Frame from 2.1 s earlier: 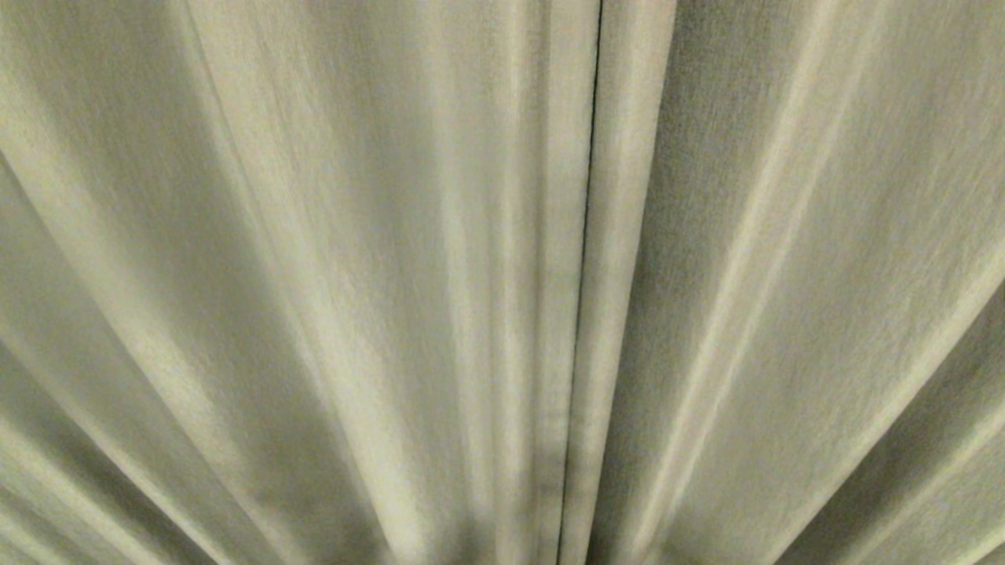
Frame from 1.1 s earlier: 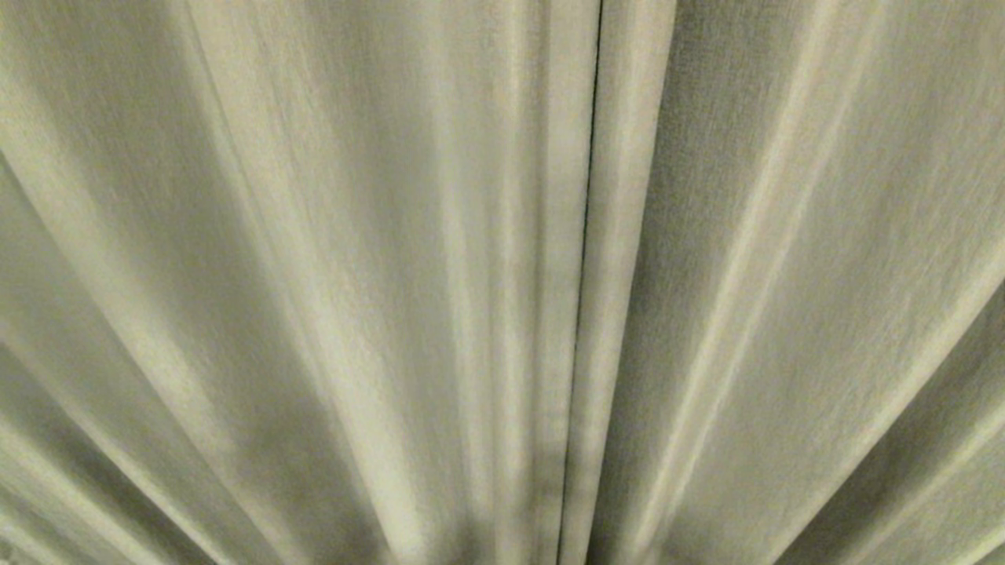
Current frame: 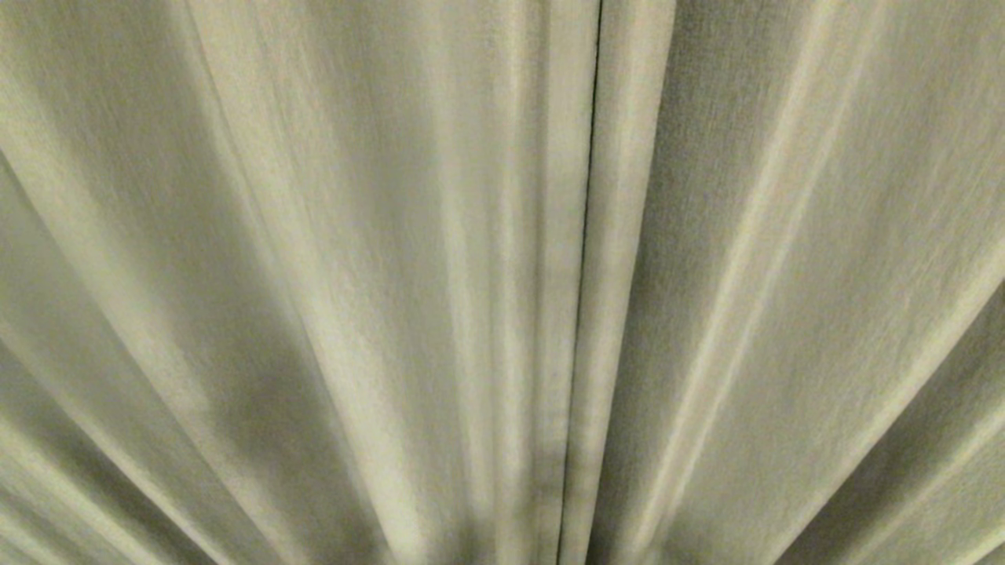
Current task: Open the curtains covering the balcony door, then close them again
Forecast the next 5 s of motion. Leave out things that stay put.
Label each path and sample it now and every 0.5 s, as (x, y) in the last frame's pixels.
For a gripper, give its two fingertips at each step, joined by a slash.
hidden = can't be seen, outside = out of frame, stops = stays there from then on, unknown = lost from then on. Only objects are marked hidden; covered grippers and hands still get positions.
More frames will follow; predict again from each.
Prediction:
robot's left gripper: outside outside (45, 40)/outside outside (355, 14)/outside (393, 22)/outside (431, 48)/(552, 26) (440, 74)/(575, 61) (430, 100)/(558, 107) (417, 73)/(536, 87) (425, 25)/(543, 35)

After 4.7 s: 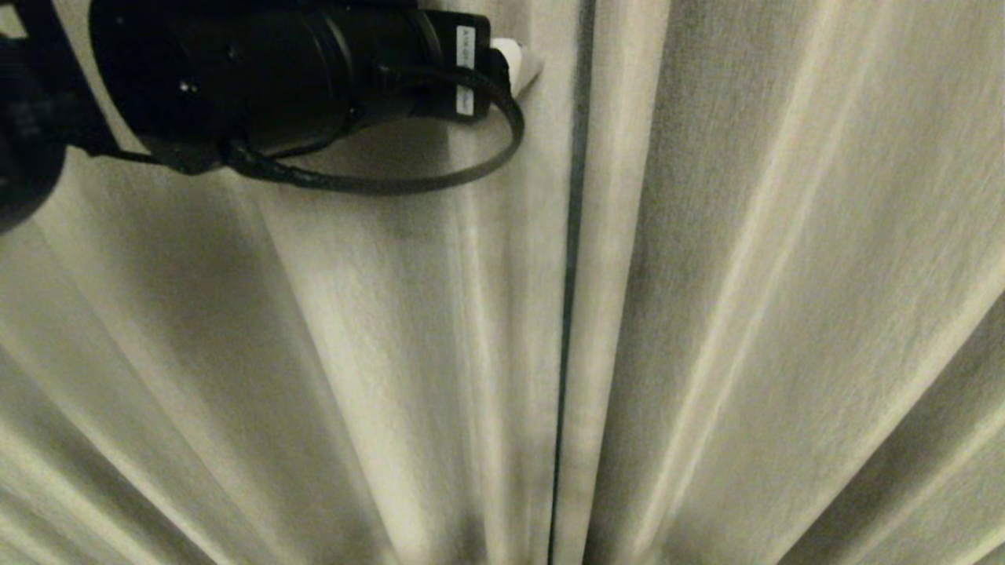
beige blackout curtain: (284, 279) (281, 280) (276, 281) (259, 285) (234, 295) (201, 308) (158, 332) (116, 351) (103, 380) (100, 408) (97, 409)
beige blackout curtain: (788, 286) (784, 285) (779, 284) (766, 282) (762, 284) (765, 284) (765, 284) (762, 284) (760, 285) (781, 289) (824, 303)
robot's left gripper: (417, 48)/(536, 59) (428, 30)/(544, 41) (458, 38)/(513, 43) (453, 36)/(458, 37) outside outside outside outside outside outside outside

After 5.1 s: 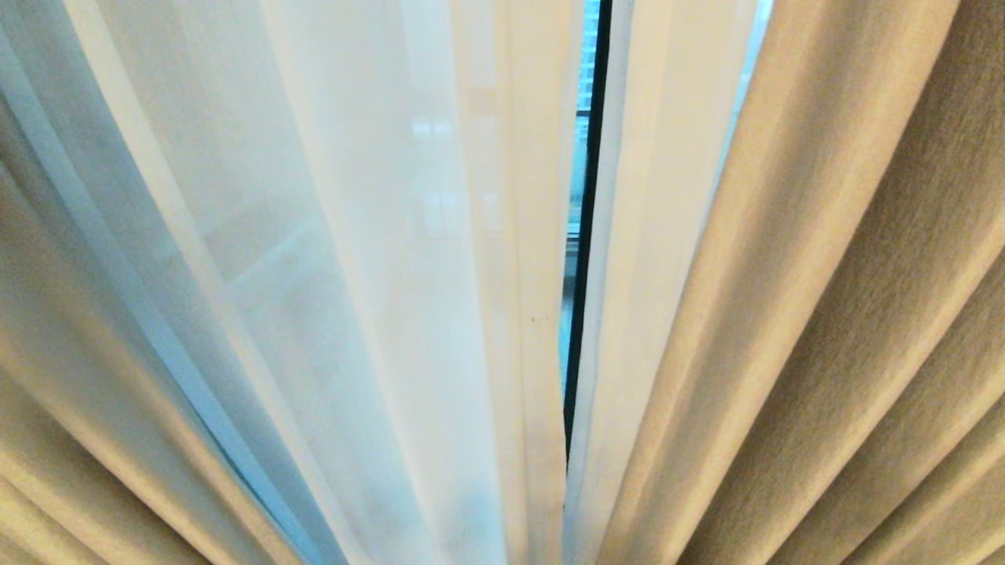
beige blackout curtain: (96, 408) (104, 382) (113, 356) (114, 363) (103, 396) (90, 427) (81, 450) (71, 479) (61, 500) (55, 509) (49, 522)
beige blackout curtain: (837, 308) (865, 346) (893, 385) (909, 421) (922, 457) (941, 494) (956, 518) (963, 527) (971, 535) (981, 543) (992, 554)
robot's left gripper: outside outside outside outside outside outside outside (61, 480)/(64, 480) outside outside outside

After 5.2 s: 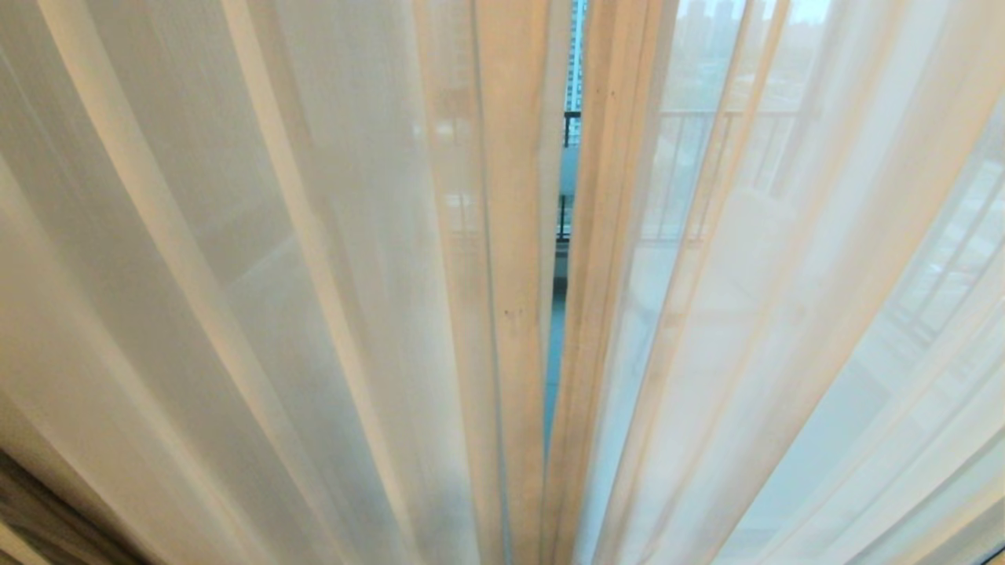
robot's left gripper: outside outside outside outside outside outside outside outside outside (53, 216)/(53, 218) (197, 187)/(197, 188)

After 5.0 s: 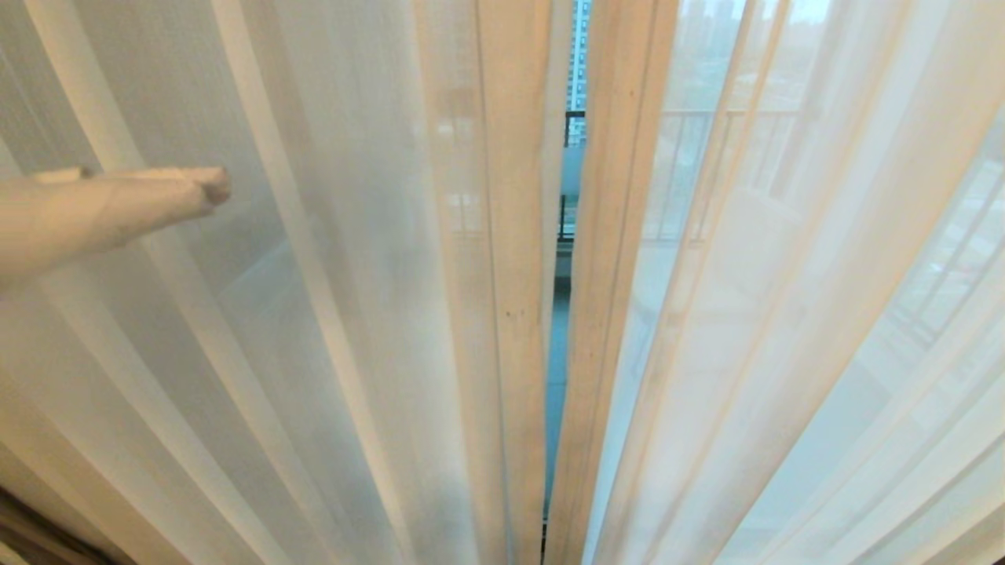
robot's left gripper: (197, 187)/(197, 188) (323, 151)/(332, 154) (378, 132)/(457, 141) (395, 103)/(510, 101) (433, 64)/(553, 56) (442, 38)/(555, 25) (462, 40)/(568, 28) (473, 60)/(573, 51) (481, 72)/(553, 66) (503, 64)/(507, 64) (445, 34)/(449, 34)

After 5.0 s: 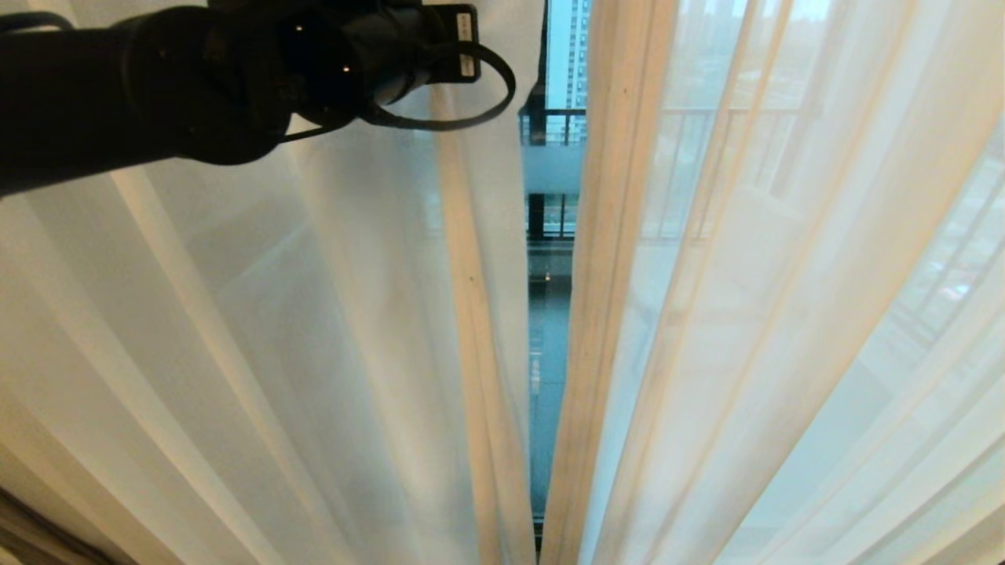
beige blackout curtain: (39, 538) (39, 538) (39, 538) (39, 538) (39, 538) (40, 538) (47, 533) (55, 524) (65, 513) (73, 498) (77, 485)
white sheer curtain: (270, 278) (244, 283) (207, 291) (180, 296) (173, 299) (172, 300) (194, 294) (212, 289) (224, 285) (236, 282) (240, 279)
white sheer curtain: (787, 286) (787, 286) (787, 286) (787, 286) (789, 287) (796, 289) (827, 299) (858, 314) (888, 338) (910, 370) (922, 395)
robot's left gripper: (445, 34)/(449, 34) (365, 44)/(369, 44) (232, 42)/(236, 42) (135, 65)/(140, 65) (102, 68)/(107, 68) stops

